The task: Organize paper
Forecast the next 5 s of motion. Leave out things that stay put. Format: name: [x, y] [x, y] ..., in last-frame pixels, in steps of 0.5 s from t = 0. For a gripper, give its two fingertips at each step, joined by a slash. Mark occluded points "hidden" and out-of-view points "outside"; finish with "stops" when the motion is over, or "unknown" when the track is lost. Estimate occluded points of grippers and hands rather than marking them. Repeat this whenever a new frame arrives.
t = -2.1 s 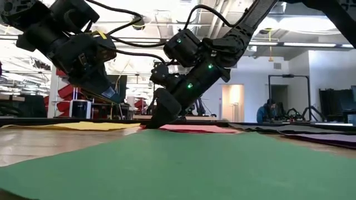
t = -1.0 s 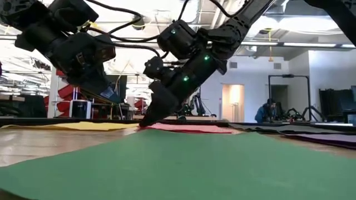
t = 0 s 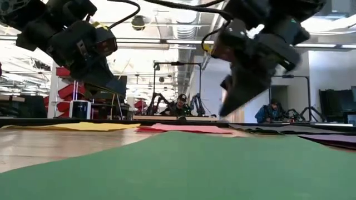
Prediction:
green paper sheet: [198, 167] [187, 166] [187, 165] [191, 164] stops
black paper sheet: [286, 128] [286, 128] [286, 128] [286, 128] [286, 128] [286, 128] [286, 128] [286, 128] [283, 126] [279, 122] [277, 120]
left gripper: [125, 96]/[123, 97] [123, 99]/[121, 100] [123, 101]/[121, 102] [123, 101]/[121, 102] [124, 100]/[122, 102] [128, 98]/[126, 100] [126, 102]/[123, 103] [122, 106]/[119, 108] [132, 95]/[130, 96] [153, 72]/[151, 74] [183, 67]/[182, 70]
right gripper: [220, 114]/[223, 116] [208, 137]/[212, 140] [206, 136]/[211, 139] [213, 117]/[218, 120] [227, 107]/[231, 109] [240, 112]/[243, 114] [258, 111]/[261, 113] [255, 124]/[259, 127] [253, 121]/[256, 123] [251, 106]/[254, 108] [250, 97]/[253, 99]

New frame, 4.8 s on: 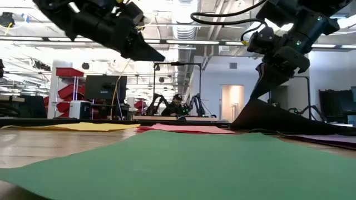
black paper sheet: [277, 120] [277, 120] [276, 120] [274, 118] [272, 117] [268, 115] [256, 103] [243, 91] [199, 83] [98, 104] [29, 130]
left gripper: [165, 58]/[163, 61] [212, 80]/[209, 83] [240, 97]/[238, 100] [248, 100]/[247, 102] [249, 99]/[247, 101] [246, 99]/[245, 101] [224, 73]/[222, 76] [201, 48]/[199, 52] [152, 23]/[149, 27] [55, 35]/[52, 39] outside
right gripper: [250, 97]/[253, 99] [249, 97]/[253, 99] [248, 96]/[251, 98] [245, 94]/[249, 96] [243, 90]/[246, 92] [240, 87]/[244, 88] [238, 77]/[241, 79] [237, 67]/[239, 69] [236, 63]/[238, 66] stops

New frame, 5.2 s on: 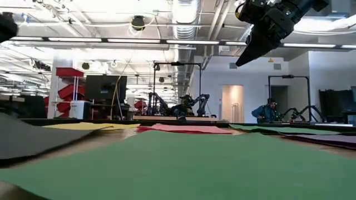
right gripper: [236, 64]/[238, 66] [235, 64]/[238, 66] [234, 63]/[236, 66] [233, 64]/[236, 66] [234, 65]/[236, 67] [235, 67]/[238, 69] [236, 68]/[239, 70] [235, 67]/[238, 70] [234, 67]/[236, 69] [235, 71]/[237, 73] [244, 94]/[247, 96]

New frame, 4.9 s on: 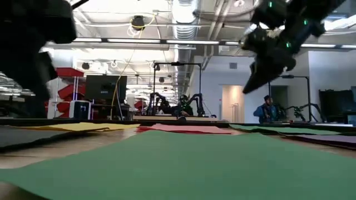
left gripper: [49, 97]/[46, 99] [123, 81]/[82, 91] [143, 68]/[106, 92] [145, 74]/[108, 93] [142, 83]/[107, 97] [140, 90]/[105, 99] [138, 93]/[104, 100] [136, 97]/[103, 102] [133, 101]/[99, 105] stops
right gripper: [243, 92]/[245, 94] [249, 102]/[251, 104] [250, 103]/[254, 106] [260, 108]/[266, 111] [260, 123]/[267, 125] [252, 121]/[256, 123] [249, 118]/[253, 120] [254, 121]/[259, 126] [253, 123]/[257, 128] [252, 125]/[256, 129] [252, 129]/[259, 132]

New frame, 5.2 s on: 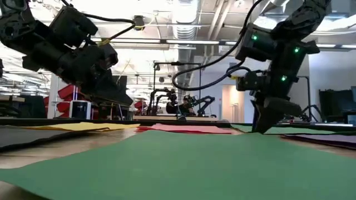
green paper sheet: [193, 164] [193, 164] [193, 164] [193, 164] [193, 164] [189, 166] [185, 167] stops
green paper sheet: [283, 131] [281, 129] [288, 120] [275, 104] [254, 104] [222, 102] [211, 97] [205, 114] [200, 156] stops
left gripper: [132, 103]/[98, 106] [132, 103]/[98, 106] [132, 103]/[98, 106] [133, 103]/[96, 107] [133, 103]/[96, 107] [133, 103]/[96, 107] [132, 104]/[96, 107] [131, 107]/[95, 108] [128, 111]/[95, 110] [131, 110]/[113, 110] [113, 116]/[109, 117]
right gripper: [252, 132]/[261, 134] [253, 127]/[256, 129] [253, 108]/[256, 111] [234, 69]/[237, 72] [199, 60]/[202, 63] [135, 46]/[140, 51] [124, 33]/[128, 38] [123, 37]/[118, 27] [158, 71]/[139, 42] [271, 112]/[275, 115] [321, 142]/[331, 145]

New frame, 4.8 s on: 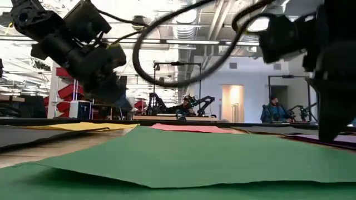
green paper sheet: [200, 156] [200, 156] [200, 156] [200, 156] [197, 157] [190, 162] [190, 162] [190, 162] [188, 164] [182, 168] [182, 167]
left gripper: [132, 110]/[127, 111] [97, 121]/[93, 122] [108, 125]/[103, 126] [113, 138]/[107, 140] [114, 137]/[107, 139] [118, 132]/[110, 134] [136, 109]/[132, 112] [152, 106]/[149, 108] [155, 125]/[151, 127] [146, 132]/[143, 134] [153, 104]/[150, 106]
right gripper: [320, 139]/[328, 142] [322, 146]/[334, 149] [322, 146]/[334, 149] [320, 146]/[333, 149] [319, 146]/[332, 150] [321, 147]/[332, 151] [267, 126]/[273, 129] [227, 117]/[230, 119] [215, 126]/[219, 127] [214, 133]/[219, 134] [209, 111]/[213, 113]

